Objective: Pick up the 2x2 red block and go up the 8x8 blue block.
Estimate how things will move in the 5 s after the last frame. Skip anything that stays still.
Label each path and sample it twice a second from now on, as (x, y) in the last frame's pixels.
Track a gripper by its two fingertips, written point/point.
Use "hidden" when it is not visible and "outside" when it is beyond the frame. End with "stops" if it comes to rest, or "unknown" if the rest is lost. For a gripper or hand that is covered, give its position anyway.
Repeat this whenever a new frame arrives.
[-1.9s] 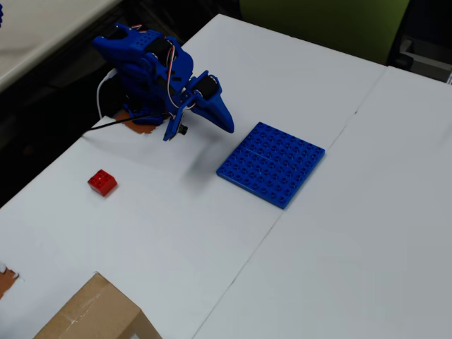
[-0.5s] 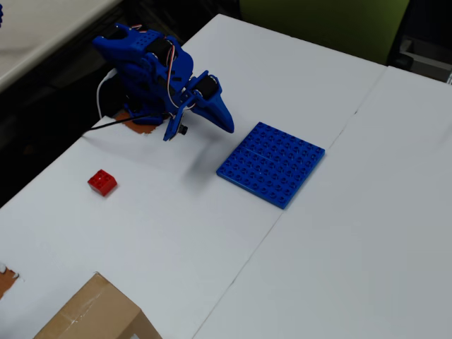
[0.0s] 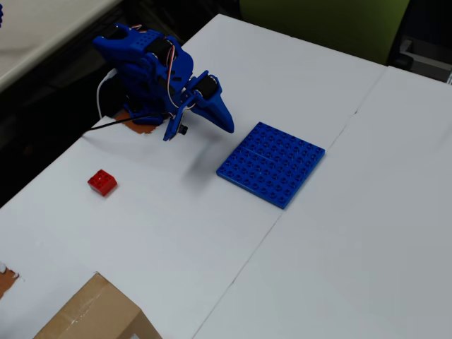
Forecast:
gripper: (231, 136)/(231, 136) (230, 136)/(230, 136) (230, 138)/(230, 138) (217, 126)/(218, 125) (157, 131)/(165, 124) (116, 158)/(126, 145) (100, 170)/(118, 153) (95, 185)/(118, 166) (95, 190)/(119, 170) (97, 190)/(116, 174) (98, 191)/(111, 179)

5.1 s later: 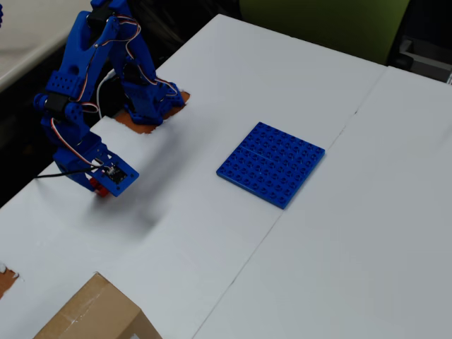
red 2x2 block: (102, 183) (106, 180) (121, 168) (153, 148) (184, 128) (212, 113) (228, 107) (244, 110) (257, 117) (262, 118) (265, 117)
gripper: (98, 191)/(111, 179) (101, 193)/(113, 182) (104, 168)/(115, 155) (127, 144)/(133, 130) (185, 133)/(185, 121) (219, 113)/(214, 106) (236, 105)/(226, 100) (253, 112)/(240, 107) (266, 120)/(252, 114) (277, 118)/(263, 113) (277, 119)/(263, 113)

